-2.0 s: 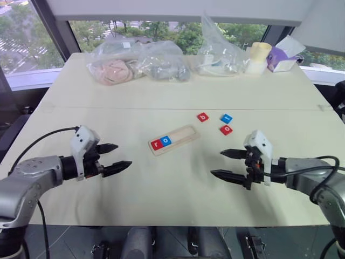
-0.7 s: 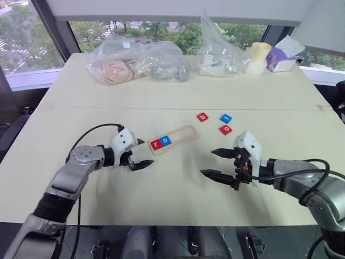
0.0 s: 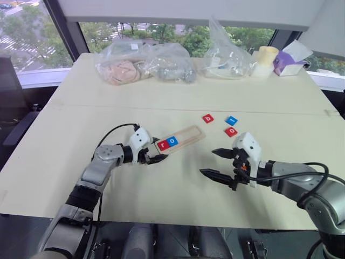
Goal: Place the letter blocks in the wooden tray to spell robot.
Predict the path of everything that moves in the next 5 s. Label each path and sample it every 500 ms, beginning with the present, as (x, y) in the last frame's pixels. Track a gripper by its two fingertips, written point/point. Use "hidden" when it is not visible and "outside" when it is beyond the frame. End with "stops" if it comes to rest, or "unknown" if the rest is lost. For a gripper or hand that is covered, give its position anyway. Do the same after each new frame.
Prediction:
wooden tray: (180, 141) (180, 165) (184, 162) (185, 154) (181, 153) (180, 153) (178, 153) (183, 154) (177, 153) stops
red letter r block: (163, 145) (161, 163) (165, 160) (166, 151) (163, 151) (161, 151) (159, 151) (163, 151) (158, 151) stops
blue letter o block: (172, 141) (173, 162) (176, 160) (178, 152) (174, 151) (172, 151) (170, 151) (175, 152) (170, 151) stops
red letter b block: (208, 118) (207, 118) (208, 118) (207, 118) (202, 117) (200, 117) (198, 116) (214, 109) (232, 147) (229, 158) (230, 160)
red letter o block: (231, 132) (230, 132) (231, 132) (230, 131) (225, 130) (223, 130) hidden (227, 131) (220, 128) stops
blue letter t block: (231, 121) (230, 120) (231, 121) (230, 120) (226, 119) hidden hidden hidden (219, 117) (220, 117) (223, 118)
left gripper: (160, 139)/(169, 155) (161, 155)/(161, 175) (165, 152)/(164, 172) (165, 143)/(164, 162) (154, 138)/(154, 159) (137, 122)/(148, 141) (127, 120)/(142, 137) (136, 127)/(149, 146) (144, 129)/(155, 148) (144, 130)/(154, 151) (139, 145)/(146, 166)
right gripper: (211, 151)/(199, 170) (230, 160)/(217, 178) (226, 160)/(212, 176) (222, 158)/(209, 176) (218, 150)/(204, 165) (206, 121)/(193, 132) (200, 111)/(192, 119) (218, 108)/(209, 112) (230, 143)/(225, 149) (229, 150)/(221, 156) (236, 154)/(226, 174)

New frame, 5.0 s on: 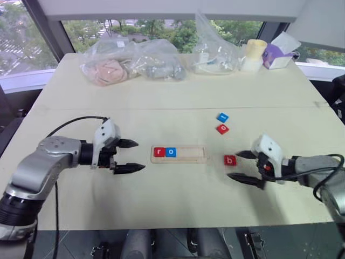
red letter b block: (230, 160) (230, 160) (228, 161) (191, 150) (182, 148) stops
red letter o block: (222, 129) (222, 129) (222, 128) (224, 129) hidden hidden (222, 128) (224, 128) (226, 127) (233, 141) (228, 161)
left gripper: (139, 145)/(146, 166) (141, 152)/(146, 178) (139, 152)/(144, 176) (138, 147)/(144, 172) (139, 144)/(146, 168) (140, 141)/(149, 164) (142, 130)/(152, 152) (143, 131)/(154, 152) (145, 132)/(155, 153) (147, 132)/(157, 153) (149, 133)/(158, 155)
right gripper: (236, 154)/(226, 174) (230, 149)/(225, 170) (229, 156)/(227, 167) (192, 145)/(192, 156) (189, 132)/(186, 147) (196, 116)/(190, 135) (219, 102)/(206, 116) (225, 113)/(214, 123) (230, 125)/(222, 130) (235, 138)/(226, 142) (228, 152)/(219, 159)

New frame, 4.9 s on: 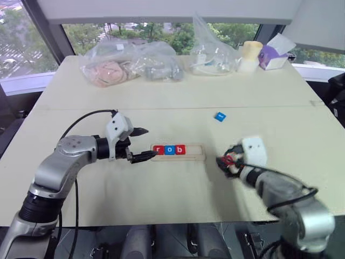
red letter o block: (227, 160) (228, 163) (227, 161) (222, 156) (192, 140) (191, 148) stops
blue letter t block: (220, 117) (221, 117) (220, 117) (220, 117) hidden (220, 117) (220, 117) (220, 117) (224, 124) (229, 136) (228, 152)
left gripper: (149, 131)/(158, 153) (149, 145)/(153, 170) (147, 150)/(151, 175) (146, 149)/(152, 173) (146, 147)/(152, 171) (145, 148)/(152, 171) (145, 141)/(153, 164) (145, 135)/(155, 157) (149, 137)/(157, 160) (153, 144)/(161, 168) (154, 146)/(162, 171)
right gripper: (225, 153)/(217, 158) (241, 146)/(235, 168) (227, 153)/(231, 176) (221, 151)/(222, 162) (192, 135)/(192, 146) (195, 139)/(194, 150) (210, 127)/(203, 137) (225, 115)/(211, 123) (228, 121)/(215, 129) (234, 133)/(223, 139) (228, 143)/(218, 149)

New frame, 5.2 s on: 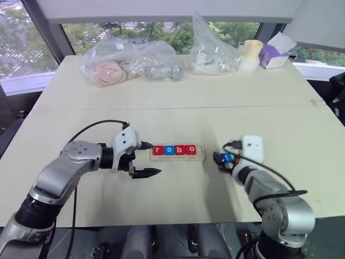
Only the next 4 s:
blue letter t block: (226, 158) (226, 159) (225, 156) (215, 147) (203, 150) (201, 148) (196, 149) stops
left gripper: (154, 146)/(162, 170) (154, 148)/(159, 174) (151, 152)/(156, 178) (150, 151)/(155, 176) (151, 150)/(157, 175) (151, 152)/(158, 176) (151, 152)/(159, 175) (147, 147)/(156, 169) (143, 142)/(153, 163)
right gripper: (224, 147)/(214, 153) (232, 142)/(225, 165) (226, 146)/(226, 167) (217, 142)/(216, 153) (204, 145)/(204, 156) (201, 142)/(201, 153) (196, 144)/(196, 155) (204, 132)/(201, 148) (212, 122)/(206, 141)

